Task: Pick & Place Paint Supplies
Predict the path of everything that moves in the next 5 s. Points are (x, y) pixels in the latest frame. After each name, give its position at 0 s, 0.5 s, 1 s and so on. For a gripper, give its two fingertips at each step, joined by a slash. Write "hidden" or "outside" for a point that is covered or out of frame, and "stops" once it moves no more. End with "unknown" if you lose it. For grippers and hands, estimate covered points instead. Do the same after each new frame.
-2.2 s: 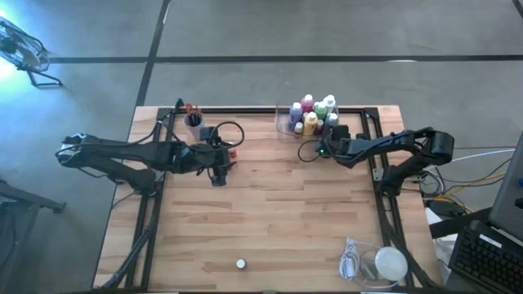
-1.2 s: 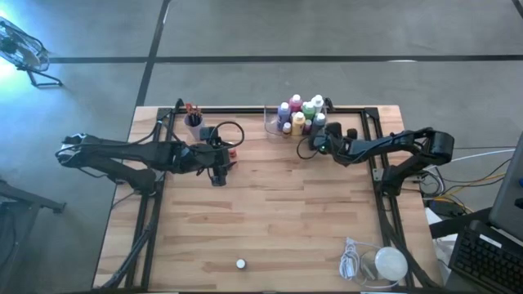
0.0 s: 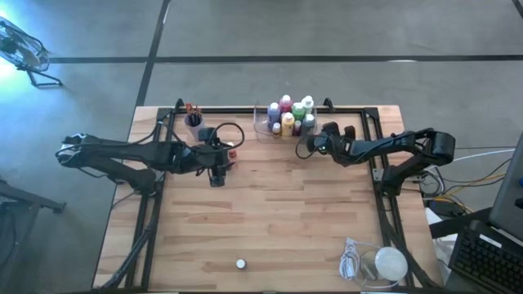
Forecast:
robot's left gripper: (231, 145)/(234, 161) (226, 145)/(230, 161) (219, 138)/(225, 152) (215, 129)/(222, 142) (219, 130)/(224, 142) (222, 127)/(229, 139) (227, 136)/(234, 146) stops
robot's right gripper: (323, 129)/(323, 129) (323, 134)/(323, 134) (328, 139)/(328, 139) (326, 134)/(326, 134) stops

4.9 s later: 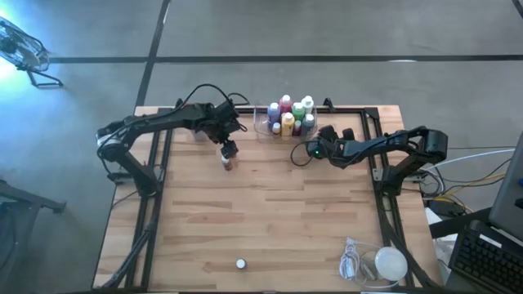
small red paint bottle: (231, 150) (231, 150) (231, 150) (231, 150) hidden hidden (248, 126) (255, 106) (257, 106) (262, 109) (264, 112)
robot's left gripper: (227, 139)/(233, 149) (227, 141)/(233, 151) (228, 141)/(234, 151) (228, 140)/(233, 150) (228, 144)/(232, 149) (231, 141)/(233, 146) (242, 120)/(244, 125) (251, 101)/(252, 107) (254, 101)/(255, 106) (259, 102)/(260, 107) (260, 106)/(261, 111)

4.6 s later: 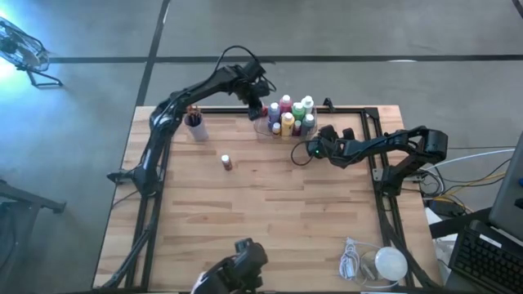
robot's left gripper: (259, 104)/(260, 109) (261, 107)/(262, 112) (261, 107)/(263, 113) (248, 97)/(251, 106) (238, 94)/(242, 103) (225, 122)/(228, 132) (224, 133)/(226, 141) (227, 136)/(229, 145) (224, 150)/(225, 158) (224, 152)/(225, 160) (225, 151)/(227, 164)
robot's right gripper: (325, 133)/(325, 133) (325, 133)/(325, 133) (325, 133)/(325, 133) (326, 133)/(326, 133) (326, 134)/(326, 134) (328, 147)/(328, 147) (342, 149)/(342, 149) (353, 143)/(353, 143) (355, 150)/(355, 150) (364, 146)/(364, 146) (364, 147)/(364, 147)

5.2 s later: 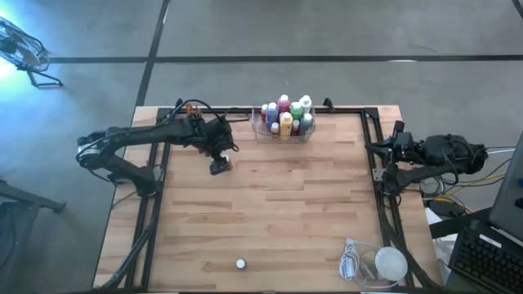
small brown paint bottle: (226, 163) (226, 163) (226, 163) (226, 163) (226, 163) (226, 163) (226, 163) (226, 163) (227, 163) (233, 156) (247, 140)
robot's left gripper: (226, 150)/(228, 162) (228, 149)/(229, 161) (226, 152)/(227, 165) (227, 155)/(229, 167) (229, 153)/(230, 165) (226, 153)/(228, 164) (227, 155)/(228, 161) (228, 153)/(229, 162) (228, 154)/(229, 162) (228, 155)/(229, 160) (242, 136)/(243, 142)

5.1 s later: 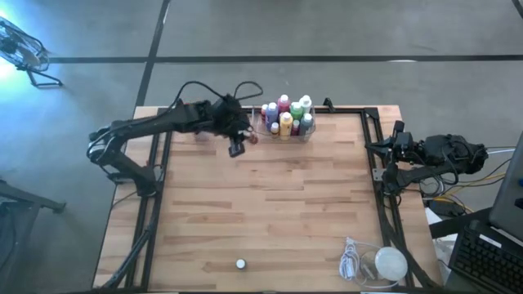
small brown paint bottle: (250, 136) (254, 129) (258, 122) stops
robot's left gripper: (246, 131)/(247, 137) (256, 113)/(257, 119) (256, 108)/(258, 114) (258, 110)/(260, 115) (260, 113)/(261, 118) (259, 111)/(261, 119) (254, 103)/(256, 112) (251, 128)/(251, 138) (247, 167)/(247, 179) (238, 200)/(236, 213) (235, 225)/(232, 240)

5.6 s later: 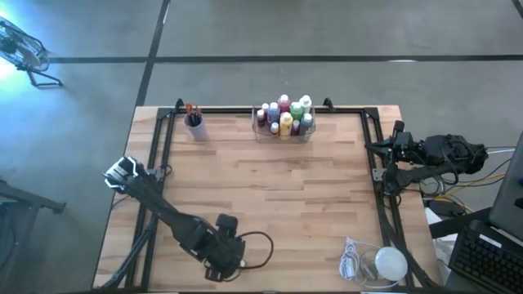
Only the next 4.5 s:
small dark paint bottle with white cap: (241, 264) hidden hidden hidden hidden hidden hidden (249, 249) (262, 224) (271, 193)
robot's left gripper: (235, 242)/(231, 259) (239, 251)/(234, 267) (244, 257)/(237, 272) (245, 259)/(237, 274) (247, 259)/(238, 273) (247, 258)/(240, 271) (246, 261)/(241, 268) (249, 253)/(245, 260) (263, 220)/(260, 227) (271, 190)/(270, 198)

